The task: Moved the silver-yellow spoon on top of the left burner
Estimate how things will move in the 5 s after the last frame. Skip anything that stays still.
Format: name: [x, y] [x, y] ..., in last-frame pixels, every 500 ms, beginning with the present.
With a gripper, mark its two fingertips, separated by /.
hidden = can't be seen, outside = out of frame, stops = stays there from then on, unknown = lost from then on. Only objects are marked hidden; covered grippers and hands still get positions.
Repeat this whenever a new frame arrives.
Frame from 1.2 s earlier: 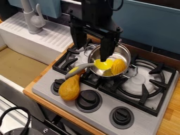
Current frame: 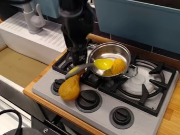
grey and yellow spoon: [89, 67] [89, 67] [89, 67] [89, 67] [89, 67] [86, 59] [77, 43] [77, 39] [79, 46] [81, 51] [81, 54]
black robot gripper: [71, 52]/[79, 66] [72, 57]/[81, 72] [74, 62]/[83, 78] [77, 67]/[85, 79] [82, 72]/[87, 77] [79, 62]/[85, 66] [69, 44]/[75, 49] [70, 41]/[77, 44] [72, 48]/[80, 51] [72, 48]/[82, 52] [65, 44]/[79, 49]

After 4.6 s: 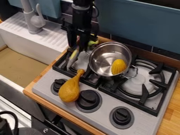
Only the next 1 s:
grey and yellow spoon: [81, 52] [80, 54] [79, 56]
black robot gripper: [71, 47]/[83, 52] [63, 43]/[78, 48] [55, 38]/[74, 45]

